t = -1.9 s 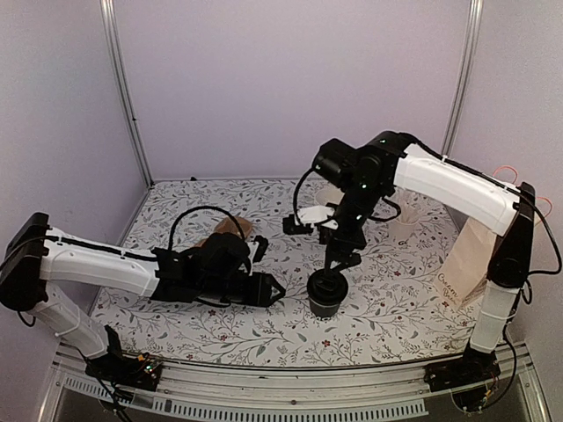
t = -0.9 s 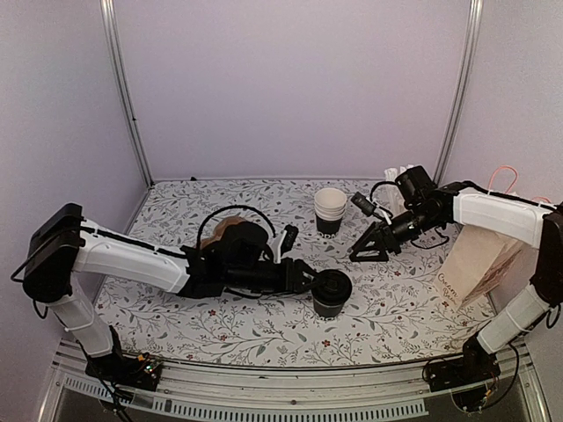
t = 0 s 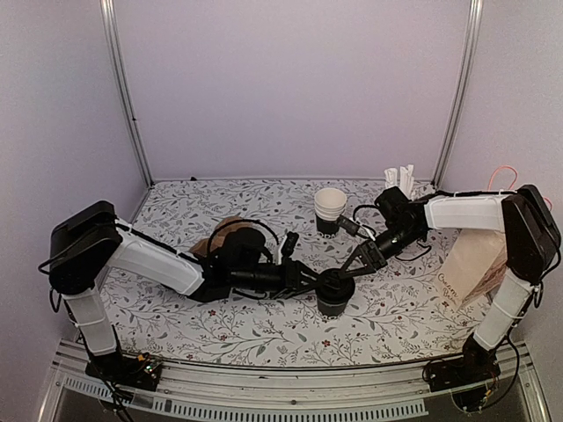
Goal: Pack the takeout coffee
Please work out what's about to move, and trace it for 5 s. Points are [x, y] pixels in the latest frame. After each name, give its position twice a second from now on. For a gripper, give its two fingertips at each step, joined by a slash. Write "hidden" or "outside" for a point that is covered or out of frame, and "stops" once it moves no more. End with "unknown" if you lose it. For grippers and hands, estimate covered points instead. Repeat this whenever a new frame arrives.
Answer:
black lidded coffee cup: [334, 293] [335, 292] [338, 291] [338, 289] [338, 289] [337, 289] [335, 289] [332, 290] [324, 292] stops
robot's left gripper: [315, 286]/[322, 282] [315, 286]/[320, 282] [319, 281]/[326, 279] [318, 282]/[325, 279] [318, 281]/[325, 279] [318, 281]/[325, 279] [316, 283]/[324, 280] [313, 283]/[321, 281] [298, 274]/[312, 272] [285, 277]/[306, 276] [289, 288]/[308, 285]
robot's right gripper: [340, 277]/[341, 275] [340, 276]/[339, 276] [343, 274]/[344, 268] [355, 275]/[358, 269] [355, 276]/[357, 274] [356, 279]/[357, 278] [353, 281]/[353, 282] [350, 285]/[351, 286] [348, 292]/[349, 289] [353, 285]/[354, 279] [341, 265]/[343, 258]

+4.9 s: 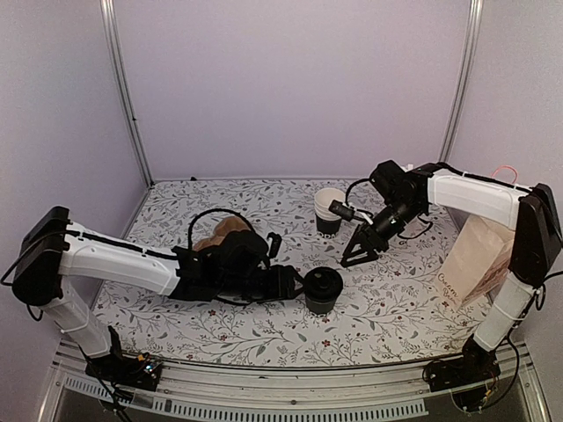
robot's left gripper: [288, 289]/[307, 286] [290, 281]/[308, 277] [291, 274]/[308, 271] [274, 280]/[288, 274] [289, 289]/[301, 283] [296, 291]/[307, 285] [305, 300]/[312, 294] [306, 300]/[311, 295] [291, 283]/[301, 280] [282, 282]/[296, 277] [293, 294]/[307, 288]
robot's right gripper: [343, 265]/[346, 257] [336, 279]/[338, 272] [346, 284]/[347, 275] [345, 281]/[348, 274] [342, 273]/[346, 269] [340, 272]/[343, 269] [340, 275]/[343, 275] [337, 275]/[339, 275] [339, 277]/[344, 272] [344, 275]/[347, 269] [331, 267]/[333, 260]

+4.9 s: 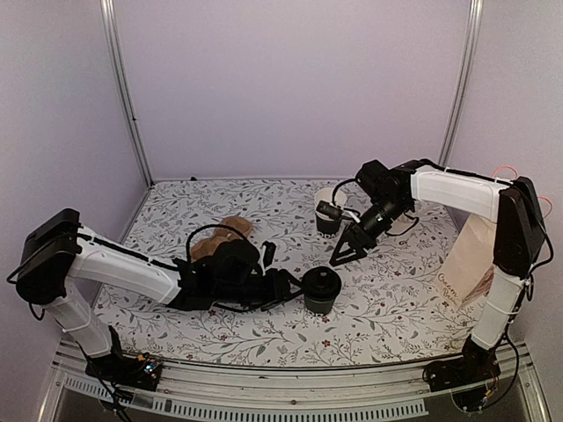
robot's left gripper: [291, 295]/[306, 289] [289, 284]/[302, 277] [288, 276]/[301, 270] [290, 289]/[299, 283] [295, 294]/[304, 288] [305, 290]/[308, 289] [302, 286]/[308, 284] [283, 272]/[300, 271] [294, 248]/[332, 264] [307, 259]/[337, 288] [303, 275]/[326, 302]
robot's right gripper: [332, 264]/[335, 257] [338, 278]/[340, 271] [346, 283]/[347, 277] [342, 263]/[345, 259] [336, 270]/[338, 267] [338, 280]/[340, 280] [337, 279]/[338, 279] [333, 280]/[335, 276] [366, 251]/[363, 233] [391, 274]/[392, 249] [391, 275]/[391, 247]

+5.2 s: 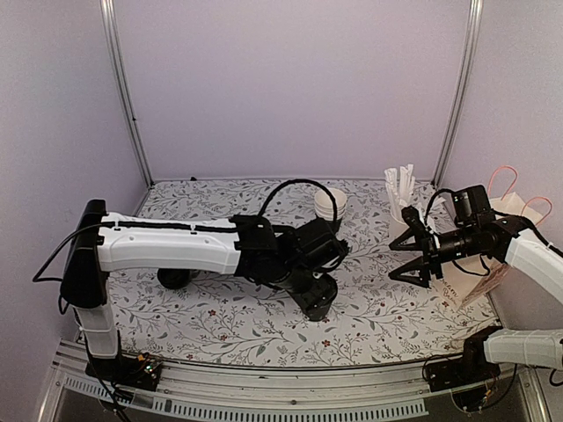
black lidded coffee cup: [318, 296] [314, 294] [314, 293] [307, 285] [286, 260] [272, 199] [273, 203] [273, 208] stops
robot's left gripper: [303, 276]/[324, 299] [297, 260]/[325, 283] [299, 263]/[328, 285] [301, 270]/[326, 290] [283, 253]/[307, 269] [255, 184]/[278, 193] [261, 194]/[284, 205] [259, 187]/[285, 199] [231, 195]/[258, 208] [233, 208]/[259, 222] [236, 209]/[262, 224]
robot's right gripper: [391, 275]/[391, 247] [391, 275]/[391, 247] [391, 275]/[391, 247] [391, 276]/[391, 247] [391, 276]/[391, 247] [392, 274]/[393, 246] [392, 273]/[394, 245] [398, 260]/[400, 233] [443, 207]/[454, 182] [465, 226]/[480, 206] [476, 230]/[487, 217]

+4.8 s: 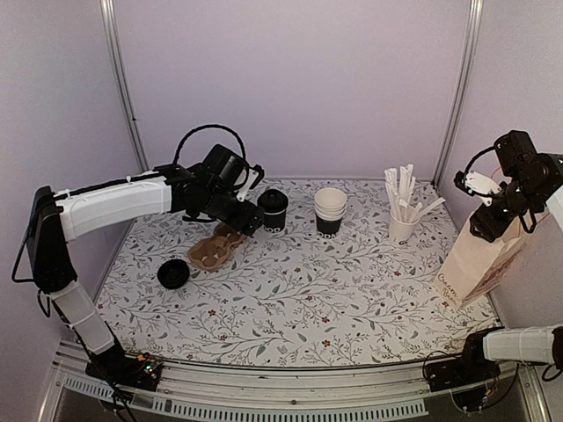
paper bag with orange handles: [484, 252] [483, 251] [476, 249] [450, 245] [417, 246] [398, 252] stops
robot's left gripper: [236, 209]/[262, 224] [236, 209]/[262, 224] [233, 207]/[259, 222] [229, 206]/[254, 219] [222, 203]/[248, 216] [216, 204]/[241, 214] [221, 205]/[245, 215] [220, 203]/[244, 212] [204, 223]/[220, 229] [210, 230]/[223, 235] [216, 236]/[226, 240]
robot's right gripper: [473, 231]/[488, 213] [477, 227]/[479, 225] [460, 223]/[460, 223] [438, 225]/[438, 225] [409, 230]/[409, 230] [375, 234]/[375, 223] [411, 204]/[414, 179] [449, 205]/[458, 175] [450, 203]/[460, 173] [446, 205]/[456, 175] [444, 209]/[453, 179]

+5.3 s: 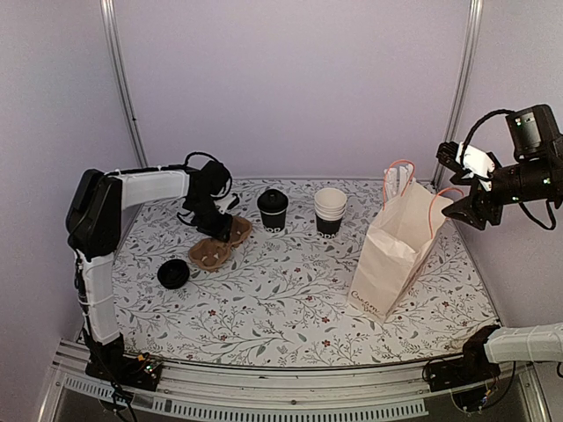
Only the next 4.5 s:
paper bag with orange handles: [398, 252] [398, 252] [398, 252] [398, 252] [398, 252] [398, 252] [395, 253] [375, 263] [350, 277] [340, 288]
brown cardboard cup carrier: [221, 243] [222, 235] [223, 227] [224, 219] [246, 191] [263, 185] [278, 179] [300, 164] [338, 163] [358, 179]
robot's left gripper: [217, 237]/[228, 241] [220, 239]/[230, 243] [220, 240]/[228, 244] [223, 219]/[231, 222] [241, 186]/[250, 190] [256, 175]/[265, 180] [272, 166]/[281, 172] [286, 160]/[296, 167] [330, 152]/[341, 160] [365, 184]/[375, 194]
robot's right gripper: [444, 212]/[452, 181] [444, 214]/[452, 184] [444, 214]/[453, 184] [448, 181]/[460, 151] [446, 169]/[462, 153] [443, 190]/[456, 178] [438, 222]/[442, 220] [410, 242]/[413, 238] [391, 255]/[393, 250] [379, 265]/[379, 260]

